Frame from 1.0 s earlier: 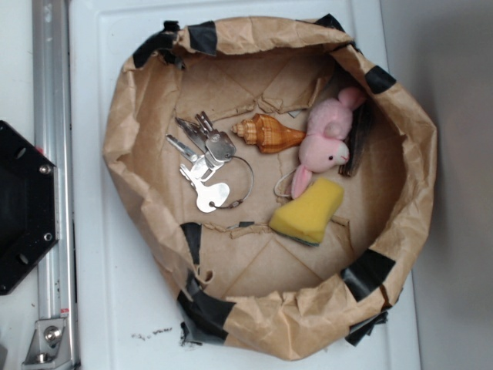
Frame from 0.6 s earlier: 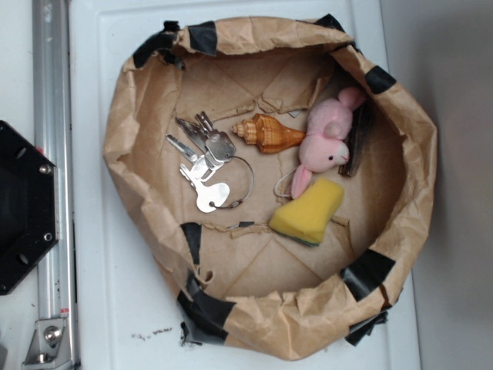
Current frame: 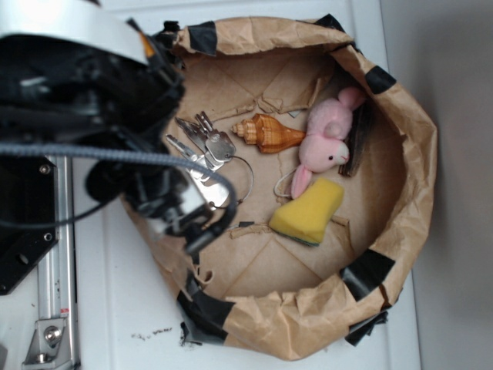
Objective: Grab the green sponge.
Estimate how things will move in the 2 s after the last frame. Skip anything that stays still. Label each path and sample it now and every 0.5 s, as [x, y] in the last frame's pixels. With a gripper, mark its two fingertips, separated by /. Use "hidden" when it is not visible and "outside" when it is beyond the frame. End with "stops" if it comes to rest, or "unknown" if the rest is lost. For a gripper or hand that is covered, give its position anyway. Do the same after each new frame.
yellow and green sponge: [307, 211] [307, 211] hidden hidden [290, 156]
black robot gripper: [176, 104]/[127, 139] [299, 135]/[248, 174] [320, 174]/[276, 203] [311, 156]/[273, 181] [302, 139]/[270, 158]

